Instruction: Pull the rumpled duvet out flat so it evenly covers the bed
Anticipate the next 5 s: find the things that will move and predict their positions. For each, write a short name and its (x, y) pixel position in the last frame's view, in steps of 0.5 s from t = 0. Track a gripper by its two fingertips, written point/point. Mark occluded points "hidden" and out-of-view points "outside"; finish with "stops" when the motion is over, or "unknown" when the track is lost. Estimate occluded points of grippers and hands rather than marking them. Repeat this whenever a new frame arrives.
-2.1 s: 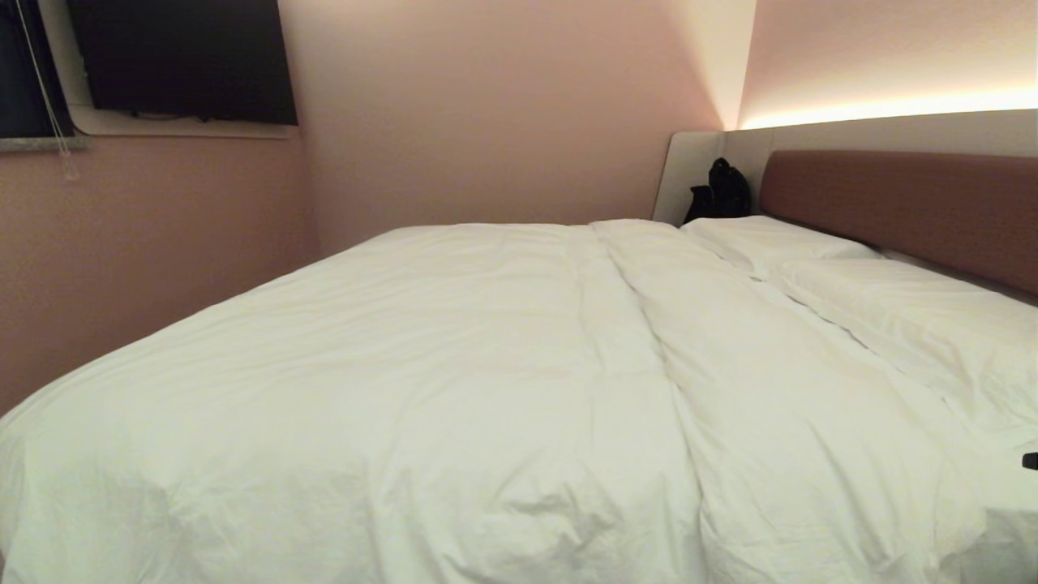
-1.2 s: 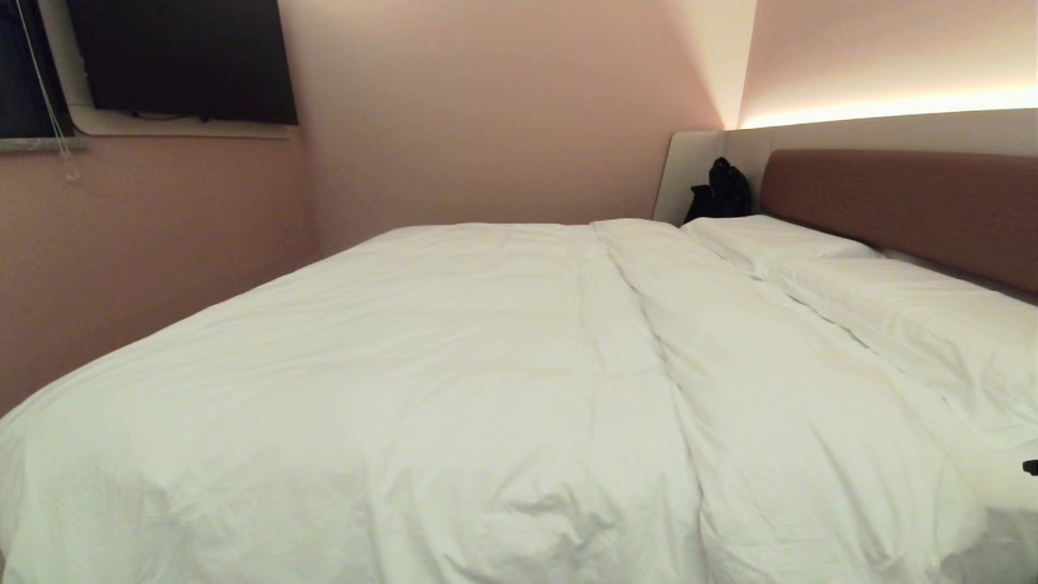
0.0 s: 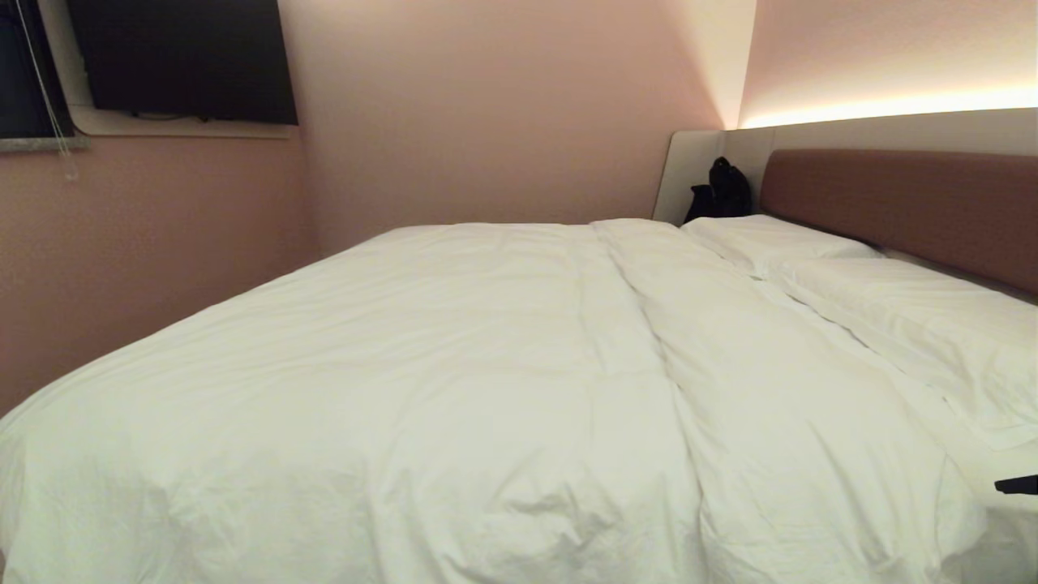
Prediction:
robot's right gripper: (993, 485)/(993, 485) (1028, 413)/(1028, 413) outside outside outside outside outside outside outside outside outside

